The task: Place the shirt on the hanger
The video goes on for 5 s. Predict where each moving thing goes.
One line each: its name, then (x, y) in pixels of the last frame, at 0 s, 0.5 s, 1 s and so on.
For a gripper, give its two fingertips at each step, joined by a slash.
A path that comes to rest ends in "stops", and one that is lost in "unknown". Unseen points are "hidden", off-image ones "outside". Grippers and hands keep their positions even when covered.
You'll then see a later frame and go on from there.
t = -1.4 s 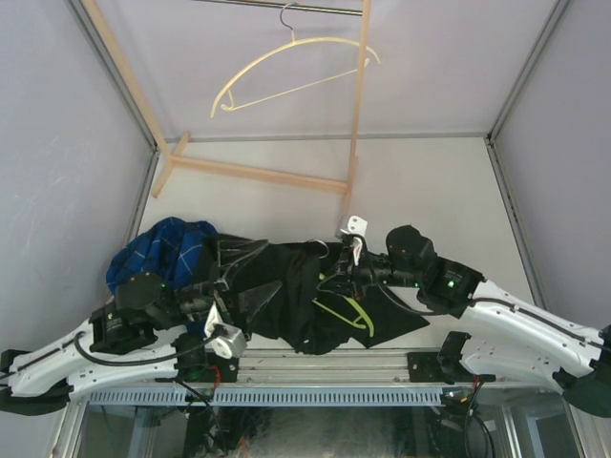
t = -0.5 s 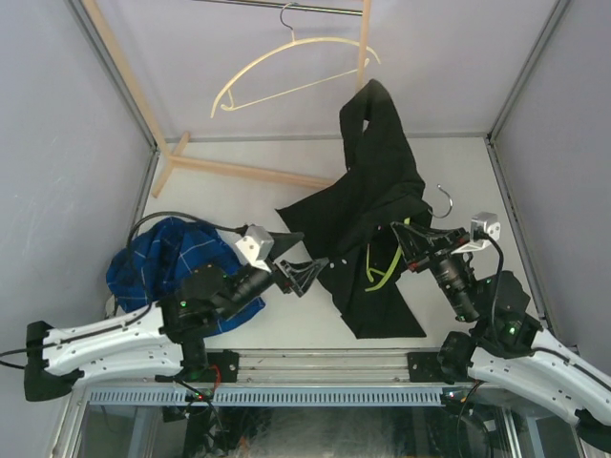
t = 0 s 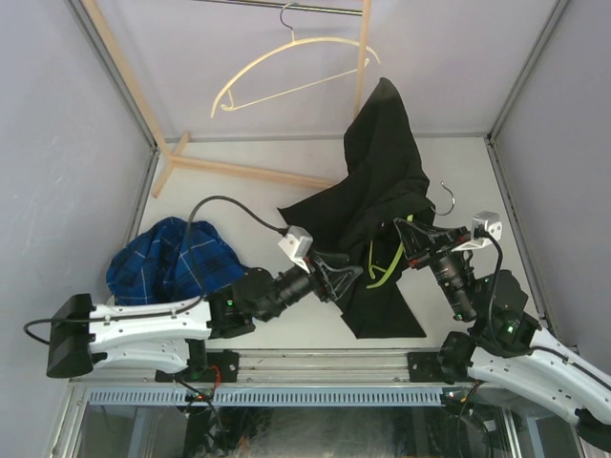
black button-up shirt: (368, 216) (368, 216) (367, 217) (367, 218) (368, 218) (371, 219) (376, 223) (379, 232) (381, 240) (383, 245) (384, 249)
lime green hanger: (395, 189) (394, 191) (393, 193) (393, 194) (395, 194) (400, 196) (408, 196) (415, 202) (421, 207) (426, 211) (428, 216)
robot's left gripper: (349, 257)/(360, 267) (363, 272)/(372, 278) (363, 261)/(373, 266) (370, 266)/(370, 266) (362, 269)/(362, 269) (364, 276)/(364, 276) (367, 281)/(367, 281) (371, 284)/(371, 284) (379, 285)/(379, 285) (384, 291)/(384, 291) (388, 295)/(388, 295)
robot's right gripper: (398, 218)/(400, 217) (399, 219)/(401, 219) (397, 222)/(399, 221) (396, 223)/(398, 223) (400, 223)/(402, 223) (404, 223)/(406, 222) (410, 218)/(412, 218) (419, 210)/(421, 211) (418, 209)/(419, 209) (422, 204)/(424, 205) (422, 202)/(424, 203)

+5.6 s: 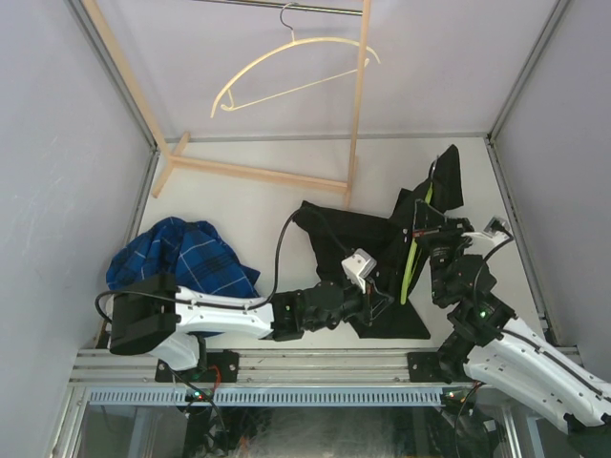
black button-up shirt: (385, 251) (393, 246) (390, 243) (374, 250) (366, 259) (364, 260) (366, 255) (365, 256) (363, 263) (358, 264) (354, 266)
lime green hanger: (427, 219) (442, 206) (415, 212) (386, 233) (361, 248) (358, 248) (363, 240) (362, 240) (353, 254) (342, 267) (335, 274)
robot's left gripper: (393, 299)/(393, 300) (366, 302)/(382, 318) (308, 215)/(335, 225) (274, 163)/(295, 170) (276, 156)/(296, 162) (287, 154)/(311, 163) (277, 220)/(302, 238) (332, 255)/(347, 273) (277, 238)/(291, 275) (309, 264)/(306, 300) (322, 281)/(316, 306)
robot's right gripper: (422, 200)/(423, 202) (432, 197)/(433, 197) (403, 227)/(405, 226) (387, 259)/(388, 257) (366, 276)/(366, 274) (360, 282)/(360, 279) (367, 261)/(367, 259) (364, 257)/(365, 255) (356, 277)/(356, 275) (348, 290)/(348, 288) (341, 297)/(341, 295)

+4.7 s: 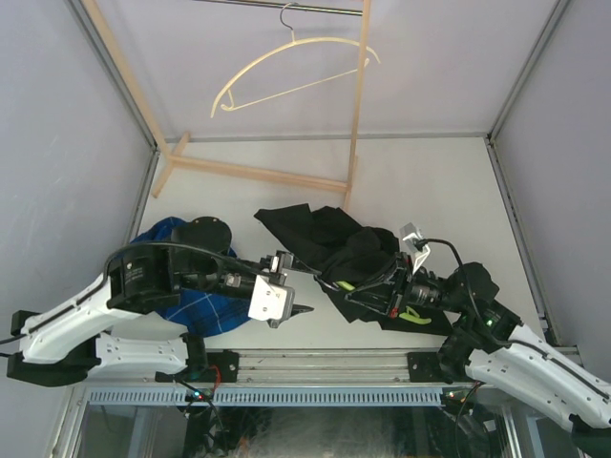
black button-up shirt: (355, 265) (352, 266) (351, 266) (346, 272) (343, 274) (342, 273) (342, 272) (344, 269) (351, 262) (351, 258) (345, 262)
lime green hanger: (337, 273) (333, 275) (333, 275) (323, 284) (318, 287) (317, 285) (317, 280) (320, 273) (332, 257) (335, 247) (328, 253)
robot's left gripper: (320, 277)/(313, 309) (324, 287)/(321, 301) (327, 283)/(324, 299) (326, 291)/(326, 291) (324, 291)/(324, 291) (323, 287)/(323, 287) (323, 286)/(323, 286) (324, 277)/(323, 283) (292, 237)/(311, 269) (323, 245)/(343, 263) (334, 248)/(334, 248)
robot's right gripper: (344, 294)/(344, 292) (340, 297)/(340, 295) (340, 299)/(340, 297) (342, 302)/(342, 292) (356, 304)/(357, 291) (350, 312)/(350, 298) (346, 302)/(347, 289) (342, 296)/(342, 292) (348, 271)/(350, 268) (348, 255)/(350, 253) (350, 256)/(352, 254)

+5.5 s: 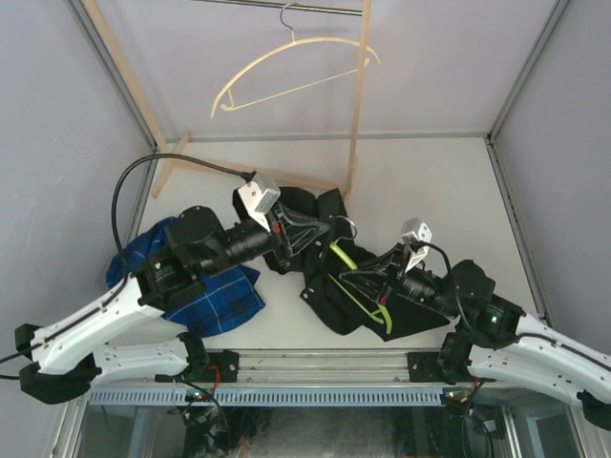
black button-up shirt: (338, 266) (334, 273) (338, 264) (341, 255) (352, 244) (369, 234) (357, 252) (354, 256) (349, 262) (340, 268) (337, 271)
lime green hanger: (320, 260) (316, 264) (329, 250) (343, 236) (362, 224) (384, 220) (371, 241) (366, 244) (351, 242) (333, 253) (329, 259)
robot's left gripper: (327, 224)/(327, 224) (335, 240)/(335, 240) (340, 253)/(340, 253) (369, 265)/(369, 265) (347, 274)/(350, 304) (262, 215)/(288, 248) (261, 197)/(292, 230) (272, 199)/(295, 237) (286, 208)/(308, 249) (288, 223)/(301, 267) (288, 223)/(296, 268)
robot's right gripper: (340, 273)/(341, 270) (337, 278)/(338, 276) (348, 271)/(349, 268) (343, 270)/(344, 267) (378, 243)/(379, 241) (404, 256)/(405, 253) (395, 274)/(395, 271) (391, 274)/(392, 270) (366, 258)/(367, 256) (356, 276)/(356, 273) (354, 282)/(354, 279)

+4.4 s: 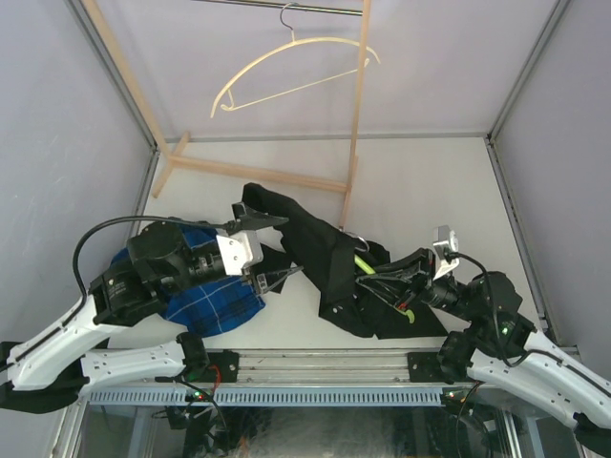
black button-up shirt: (340, 268) (338, 270) (330, 276) (331, 278) (333, 281) (331, 285) (323, 284) (309, 282) (301, 278) stops
lime green hanger: (333, 253) (330, 258) (318, 266) (314, 273) (311, 277) (281, 278) (256, 269) (255, 264) (248, 255) (248, 255) (248, 261)
robot's left gripper: (288, 222)/(302, 265) (286, 221)/(295, 267) (310, 241)/(311, 269) (319, 270)/(317, 282) (330, 276)/(327, 290) (307, 282)/(306, 286) (277, 266)/(278, 269) (271, 253)/(272, 256) (261, 245)/(263, 248) (261, 246)/(263, 249) (259, 251)/(260, 255)
robot's right gripper: (356, 274)/(357, 271) (355, 280)/(355, 277) (350, 294)/(350, 291) (346, 299)/(346, 295) (339, 297)/(339, 294) (373, 288)/(376, 269) (388, 270)/(400, 260) (345, 280)/(356, 276) (341, 279)/(356, 271) (326, 276)/(343, 260) (345, 251)/(347, 250)

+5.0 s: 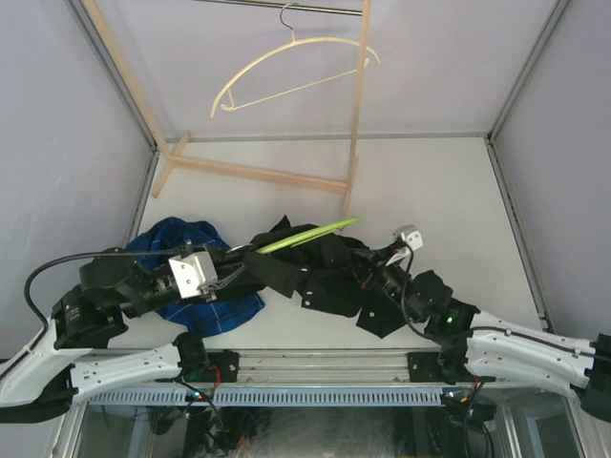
black button-up shirt: (305, 279) (320, 279) (326, 275) (314, 282) (303, 282) (300, 281) (300, 281) (306, 280) (308, 280) (308, 280) (302, 281)
lime green hanger: (248, 261) (242, 281) (259, 291) (260, 287) (258, 271) stops
robot's left gripper: (259, 252)/(260, 255) (253, 280)/(254, 284) (270, 298)/(270, 303) (262, 283)/(263, 287) (260, 262)/(261, 266) (258, 257)/(260, 261) (255, 257)/(257, 261) (258, 265)/(259, 269) (257, 268)/(259, 272) (256, 265)/(257, 269) (256, 263)/(258, 266)
robot's right gripper: (346, 250)/(348, 249) (369, 231)/(370, 231) (354, 196)/(362, 193) (388, 232)/(400, 227) (373, 272)/(379, 268) (334, 272)/(341, 269) (325, 269)/(328, 269) (358, 235)/(358, 235) (366, 235)/(367, 235) (353, 242)/(359, 244) (340, 254)/(344, 258)

